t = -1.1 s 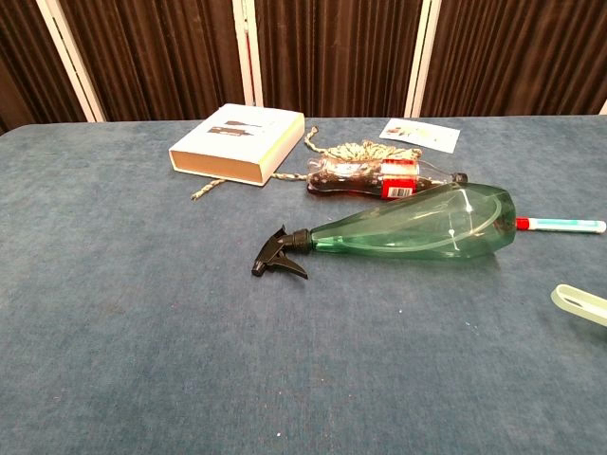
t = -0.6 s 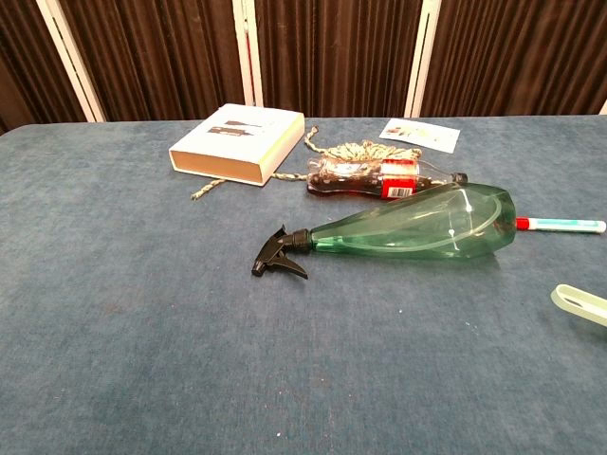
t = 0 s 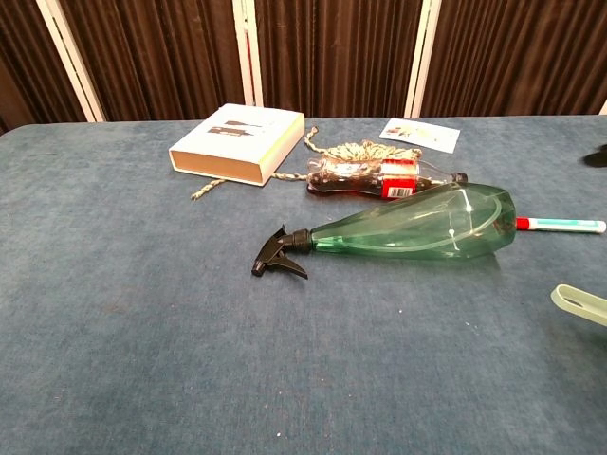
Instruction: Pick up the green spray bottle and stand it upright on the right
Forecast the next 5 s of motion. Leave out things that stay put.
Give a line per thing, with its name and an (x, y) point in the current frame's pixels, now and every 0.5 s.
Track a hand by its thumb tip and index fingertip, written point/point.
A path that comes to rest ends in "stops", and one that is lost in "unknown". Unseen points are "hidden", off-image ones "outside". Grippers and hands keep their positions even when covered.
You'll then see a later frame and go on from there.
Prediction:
green spray bottle: (410, 229) (410, 229) (408, 228) (406, 226) (414, 203) (449, 201) (438, 140) (426, 46) (495, 22) (549, 50) (527, 114)
white marker with red cap: (559, 225) (559, 225) (559, 225) (559, 225) (559, 225) hidden (600, 290) (601, 296) stops
five-fingered robot hand: (605, 299)/(582, 160) (472, 305)/(434, 192) (400, 299)/(364, 208) (370, 283)/(335, 209) (383, 246)/(353, 180) (407, 231)/(379, 173) (399, 168)/(379, 106) (384, 76)/(379, 0) outside outside (516, 60)/(572, 19)

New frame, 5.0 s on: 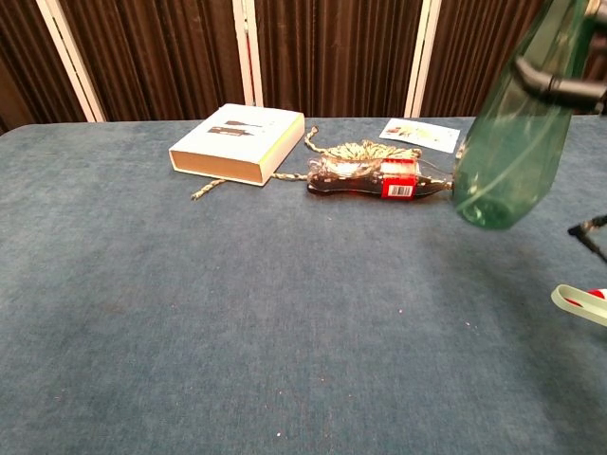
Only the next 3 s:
green spray bottle: (527, 114) (505, 151) (510, 177) (515, 189) (497, 191) (485, 185) (490, 186)
five-fingered robot hand: (516, 60)/(572, 19) (491, 113)/(546, 74) (500, 140)/(554, 108) (508, 156)/(562, 128) (478, 180)/(529, 131) (451, 213)/(507, 133) (482, 203)/(533, 116)

